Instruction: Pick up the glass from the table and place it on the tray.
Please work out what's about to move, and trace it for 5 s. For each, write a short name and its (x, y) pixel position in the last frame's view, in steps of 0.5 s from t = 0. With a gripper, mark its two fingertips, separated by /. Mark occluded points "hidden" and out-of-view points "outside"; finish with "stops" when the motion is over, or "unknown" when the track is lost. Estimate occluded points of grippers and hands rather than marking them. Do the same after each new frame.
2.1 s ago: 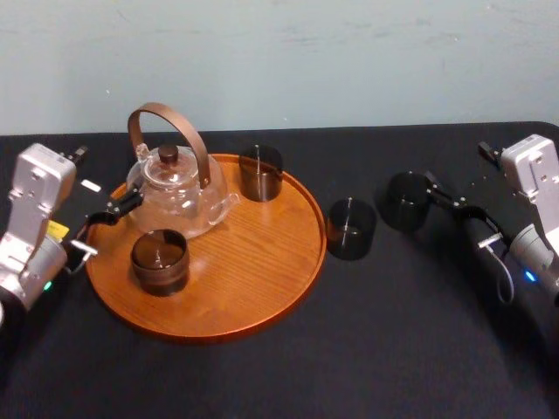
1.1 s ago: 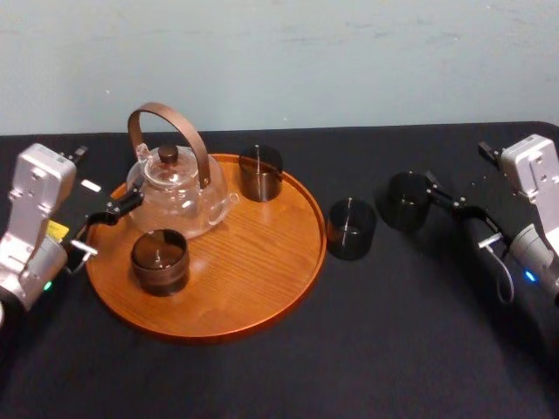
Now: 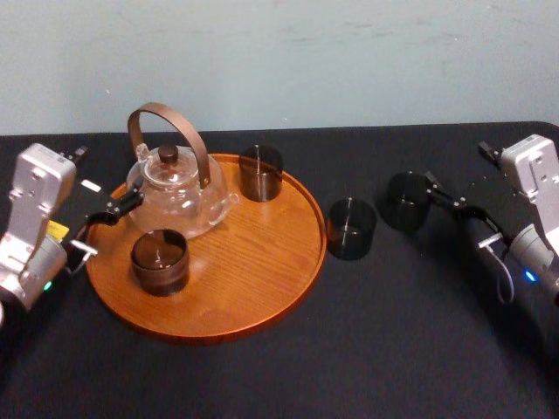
robot's right gripper: (430, 169)/(481, 144) (417, 177)/(466, 151) (376, 204)/(422, 177) (346, 224)/(390, 198) (342, 234)/(385, 210) (344, 235)/(388, 213) (341, 228)/(383, 207) (330, 232)/(371, 210) (328, 228)/(369, 205) (329, 223)/(370, 201) (329, 222)/(370, 200)

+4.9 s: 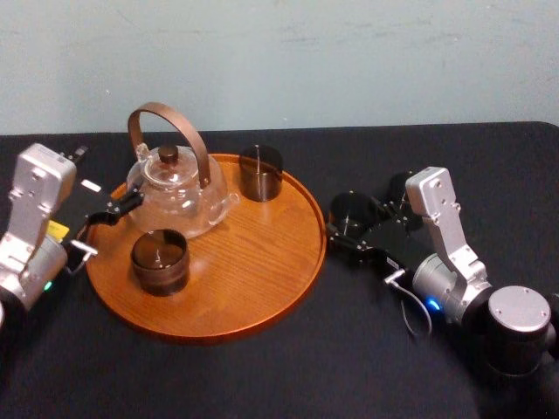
smoky glass cup: (352, 222) (353, 221) (345, 221) (327, 221) (299, 226) (260, 238) (241, 247) (234, 254) (229, 261) stops
robot's right gripper: (329, 222)/(370, 200) (331, 221)/(367, 201) (331, 220)/(367, 200) (318, 218)/(355, 194) (272, 232)/(308, 203) (232, 247)/(267, 214) (216, 254)/(250, 221) (211, 262)/(245, 229) (206, 267)/(238, 235) stops

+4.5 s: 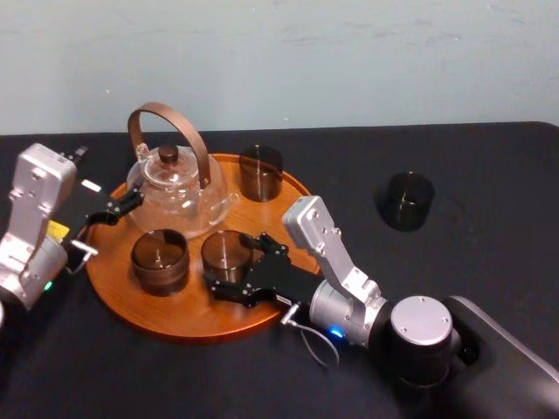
robot's right gripper: (205, 269)/(239, 236) (205, 268)/(241, 233) (214, 259)/(252, 221) (274, 277)/(313, 241) (353, 272)/(395, 246) (411, 239)/(456, 220) (406, 211)/(449, 193) (398, 201)/(439, 185) (393, 197)/(434, 180) (390, 192)/(429, 176) (390, 192)/(430, 176)

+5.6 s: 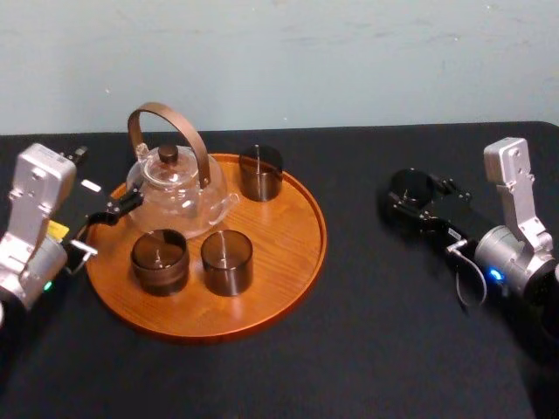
smoky glass cup: (410, 197) (410, 197) (409, 197) (405, 192) (394, 185) (370, 179) (340, 180) (312, 190) (292, 203) (287, 211) (283, 215)
robot's right gripper: (393, 191)/(428, 176) (392, 191)/(428, 176) (392, 194)/(428, 178) (388, 188)/(424, 170) (377, 181)/(414, 161) (353, 175)/(389, 152) (319, 178)/(352, 153) (290, 190)/(322, 164) (274, 202)/(305, 175) (268, 211)/(298, 184) (263, 216)/(294, 189)

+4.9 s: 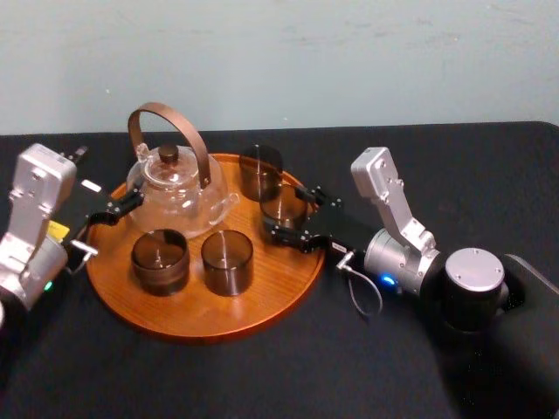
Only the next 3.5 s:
robot's right gripper: (264, 215)/(294, 188) (263, 216)/(293, 189) (262, 217)/(296, 188) (264, 216)/(297, 187) (281, 188)/(318, 158) (313, 175)/(352, 144) (384, 169)/(428, 144) (427, 166)/(473, 147)

